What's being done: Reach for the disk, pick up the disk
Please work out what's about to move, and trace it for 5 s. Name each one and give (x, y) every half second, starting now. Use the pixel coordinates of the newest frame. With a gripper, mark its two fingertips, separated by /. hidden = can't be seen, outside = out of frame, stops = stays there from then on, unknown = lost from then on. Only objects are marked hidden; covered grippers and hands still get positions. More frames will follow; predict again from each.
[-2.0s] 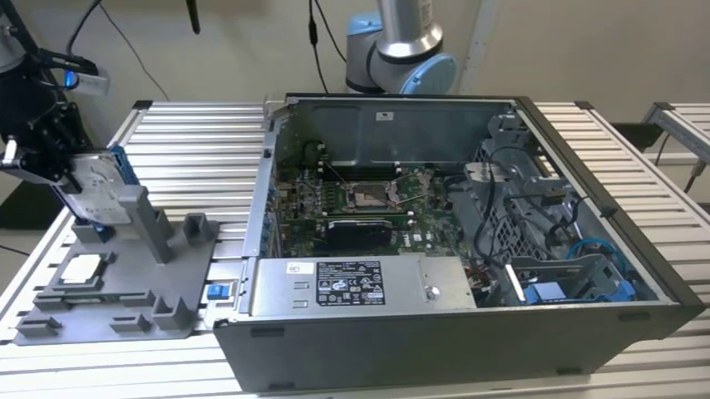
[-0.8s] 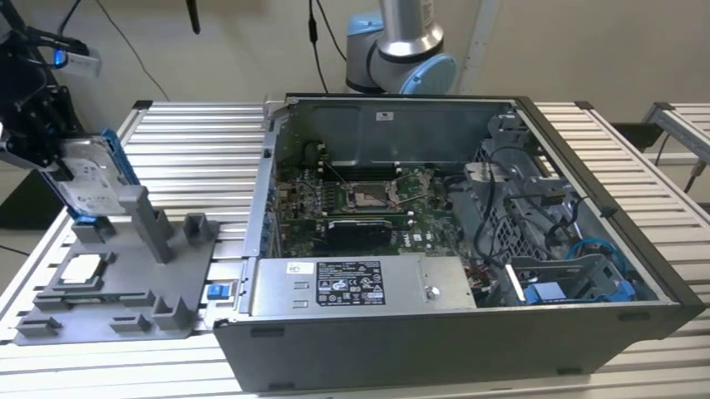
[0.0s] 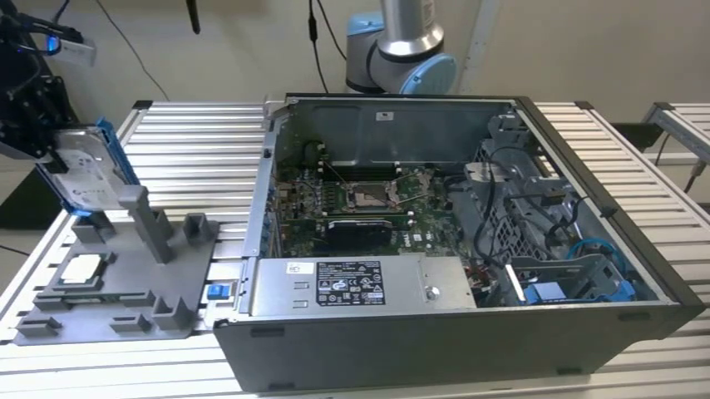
hard disk in blue caddy: (89, 171) (87, 168) (84, 165) (83, 163) (83, 163) (82, 162) (78, 156) (74, 150) (71, 143) (68, 140) (65, 136)
gripper: (68, 179)/(68, 179) (64, 174)/(64, 174) (63, 173)/(63, 173) (64, 173)/(64, 173) (64, 173)/(64, 173) (63, 172)/(63, 172) (58, 165)/(58, 165) (53, 158)/(53, 158) (50, 154)/(50, 154) (48, 151)/(48, 151) (45, 145)/(45, 145)

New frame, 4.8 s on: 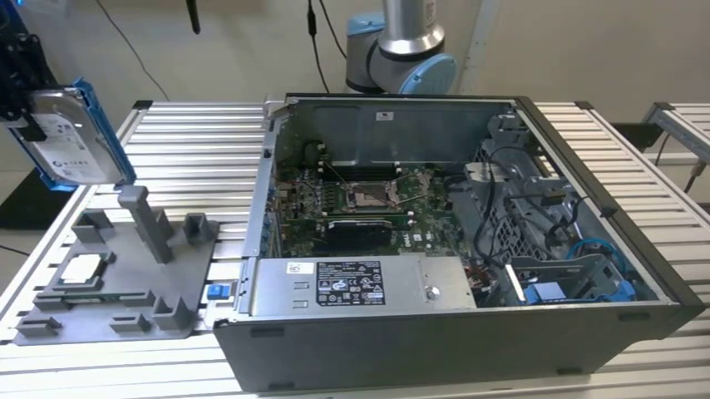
hard disk in blue caddy: (67, 137) (64, 133) (62, 129) (60, 127) (58, 123) (56, 121) (55, 120) (55, 119) (50, 113) (42, 100) (32, 84)
gripper: (46, 148)/(46, 148) (43, 143)/(43, 143) (40, 139)/(40, 139) (39, 137)/(39, 137) (37, 134)/(37, 134) (34, 130)/(34, 130) (34, 130)/(34, 130) (34, 130)/(34, 130) (29, 122)/(29, 122) (20, 108)/(20, 108) (10, 94)/(10, 94)

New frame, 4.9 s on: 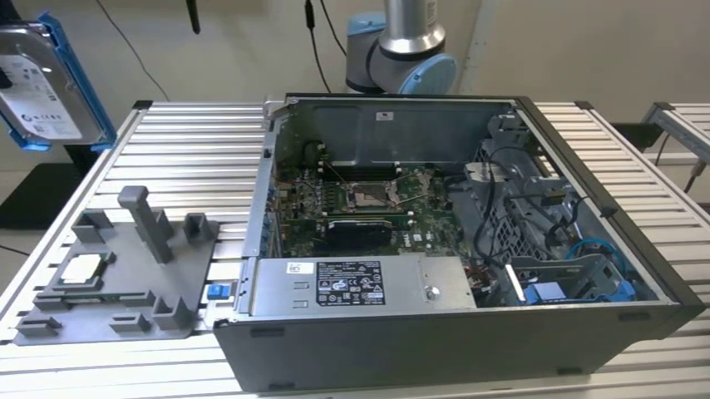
hard disk in blue caddy: (34, 88) (24, 70) (14, 54) (7, 43) (2, 35) (2, 35) (11, 34) (25, 34) (39, 34) (53, 33) (73, 33)
gripper: (12, 97)/(12, 97) (2, 82)/(2, 82) outside outside outside outside outside outside (6, 40)/(6, 40) (28, 40)/(28, 40) (52, 39)/(52, 39)

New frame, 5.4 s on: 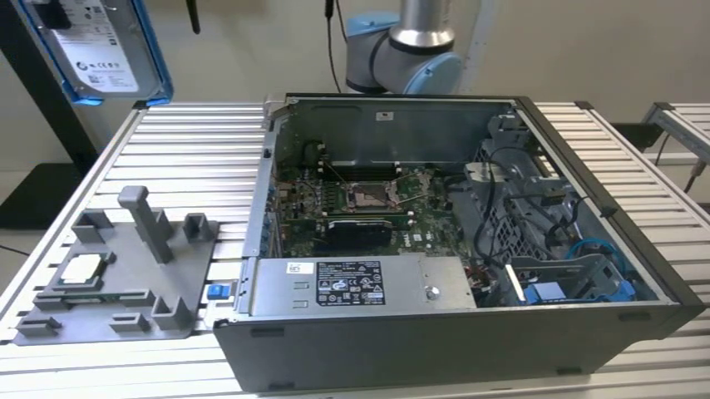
hard disk in blue caddy: (92, 33) (111, 33) (129, 33) (143, 33) (156, 33) (173, 33) (191, 32) (207, 32) (222, 32) (237, 32) (252, 31)
gripper: (71, 39)/(71, 39) (93, 39)/(93, 39) (110, 38)/(110, 38) (123, 38)/(123, 38) (137, 38)/(137, 38) (153, 38)/(153, 38) (169, 38)/(169, 38) (184, 37)/(184, 37) (199, 37)/(199, 37) (215, 37)/(215, 37) (231, 37)/(231, 37)

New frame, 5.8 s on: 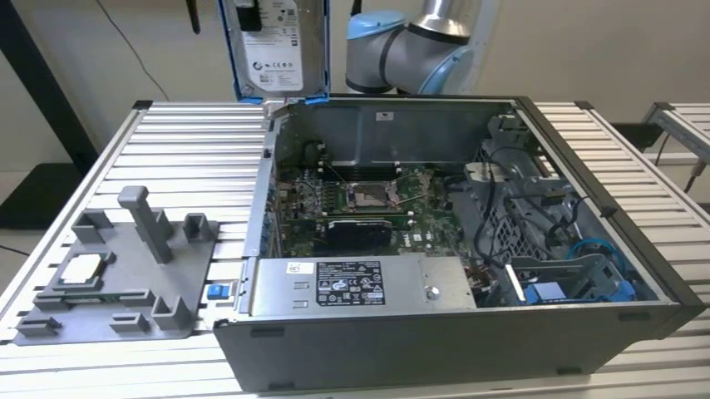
hard disk in blue caddy: (276, 31) (293, 31) (305, 31) (321, 31) (333, 31) (346, 31) (360, 31) (374, 31) (388, 31) (402, 31) (416, 31)
gripper: (256, 36)/(256, 36) (270, 36)/(270, 36) (284, 36)/(284, 36) (297, 36)/(297, 36) (309, 36)/(309, 36) (321, 36)/(321, 36) (334, 35)/(334, 35) (347, 35)/(347, 35) (361, 35)/(361, 35) (375, 35)/(375, 35) (389, 35)/(389, 35)

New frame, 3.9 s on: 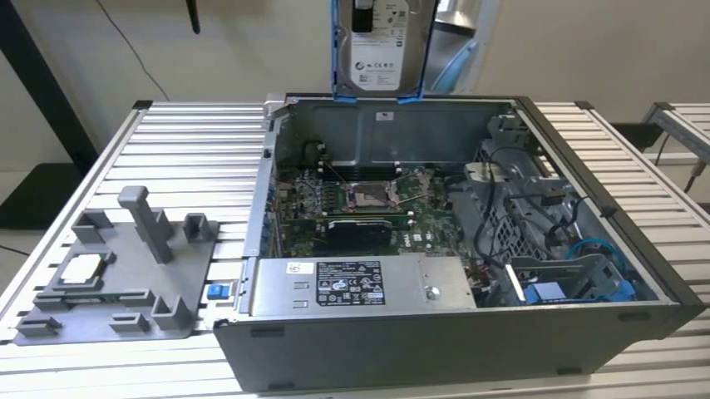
hard disk in blue caddy: (385, 31) (399, 31) (413, 31) (427, 31) (442, 31) (458, 31) (473, 31) (487, 31) (502, 31) (516, 31) (529, 31)
gripper: (358, 35)/(358, 35) (373, 35)/(373, 35) (386, 35)/(386, 35) (400, 34)/(400, 34) (414, 34)/(414, 34) (431, 34)/(431, 34) (445, 34)/(445, 34) (459, 34)/(459, 34) (474, 33)/(474, 33) (488, 33)/(488, 33) (501, 33)/(501, 33)

